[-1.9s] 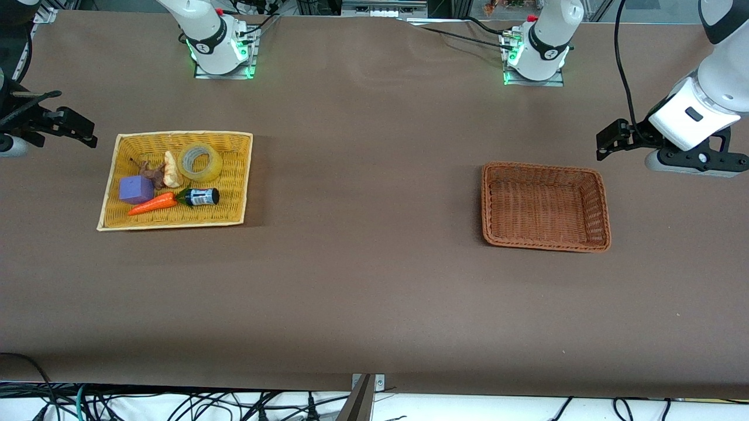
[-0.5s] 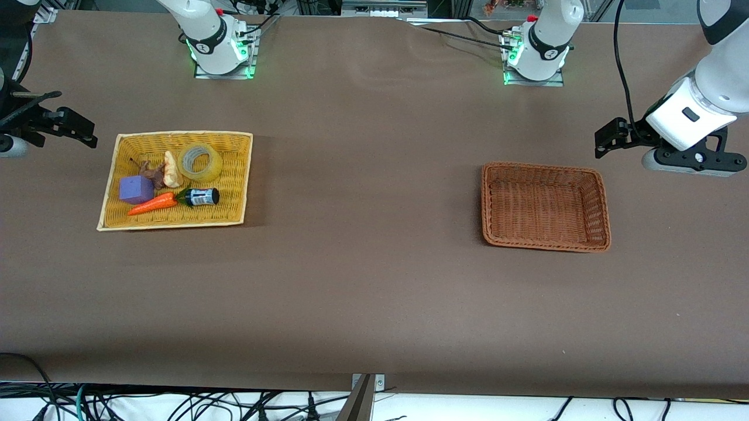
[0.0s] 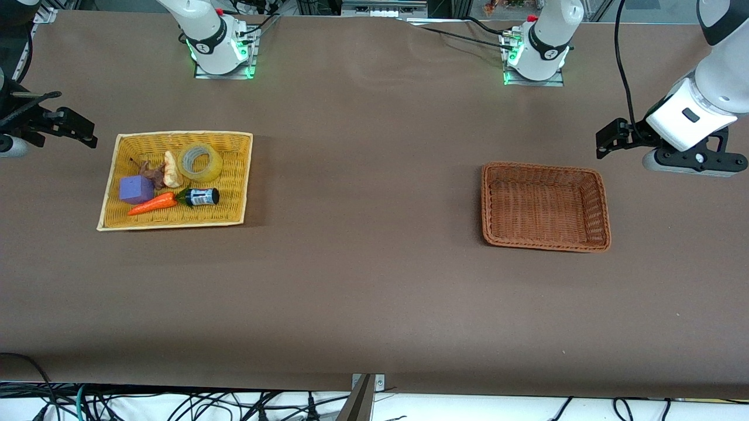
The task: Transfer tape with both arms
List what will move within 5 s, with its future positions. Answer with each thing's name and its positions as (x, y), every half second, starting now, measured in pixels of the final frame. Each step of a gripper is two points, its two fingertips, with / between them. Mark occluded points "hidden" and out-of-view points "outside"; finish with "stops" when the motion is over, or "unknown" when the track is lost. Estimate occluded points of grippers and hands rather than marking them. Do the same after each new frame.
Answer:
robot's right gripper: (45, 142)/(93, 144) (42, 142)/(91, 144) (42, 143)/(91, 144) (44, 143)/(92, 145) (52, 147)/(100, 148) (113, 172)/(154, 172) (187, 176)/(220, 180) (198, 165)/(228, 169) (200, 158)/(229, 162) stops

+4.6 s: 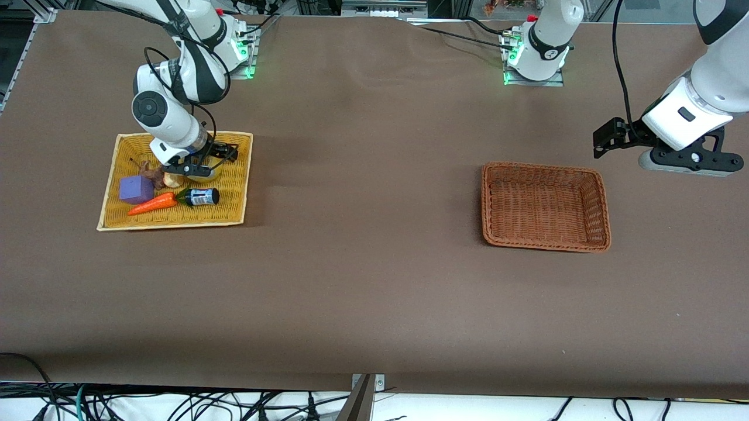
yellow tape roll: (201, 163) (199, 159) (197, 156) (204, 152) (285, 155) hidden hidden hidden hidden (369, 181) (369, 181)
robot's left gripper: (597, 154)/(643, 159) (597, 154)/(643, 159) (597, 154)/(643, 159) (596, 154)/(643, 159) (596, 153)/(642, 159) (596, 153)/(642, 159) (596, 153)/(642, 159) (596, 153)/(642, 159) (596, 153)/(642, 158) (550, 145)/(593, 155) (474, 164)/(511, 174)
robot's right gripper: (202, 156)/(231, 160) (209, 157)/(225, 159) (211, 160)/(218, 161) (206, 156)/(214, 157) (301, 152)/(309, 154) (359, 175)/(366, 177) (378, 179)/(384, 180) (378, 180)/(385, 182) (368, 185)/(396, 189) (308, 215)/(344, 215) (172, 225)/(213, 222)

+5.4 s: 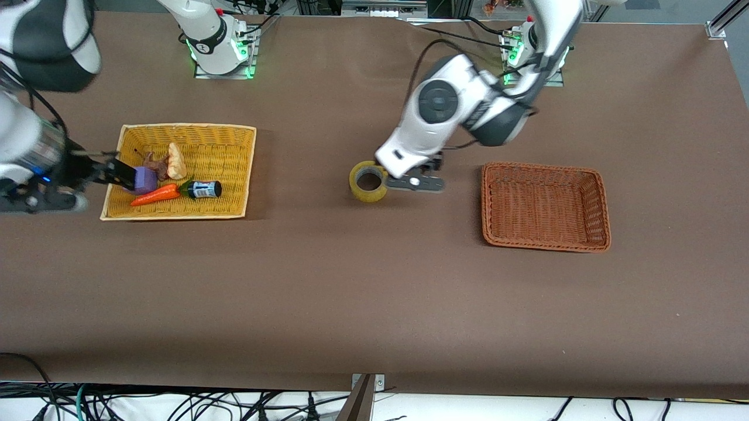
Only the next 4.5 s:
yellow tape roll: (369, 181) (369, 181) (369, 181) (403, 189) (437, 198) (494, 200) (528, 205) stops
robot's left gripper: (389, 166)/(423, 170) (369, 179)/(399, 181) (371, 186)/(392, 188) (378, 189)/(385, 189) (444, 198)/(452, 199) (520, 204)/(528, 206) (536, 206)/(549, 211) (520, 199)/(553, 214) (568, 185)/(613, 199) (602, 176)/(651, 183)
robot's right gripper: (88, 189)/(134, 188) (31, 149)/(83, 152) (28, 134)/(79, 136) (26, 131)/(75, 132) (29, 132)/(77, 134) (34, 134)/(82, 135) stops

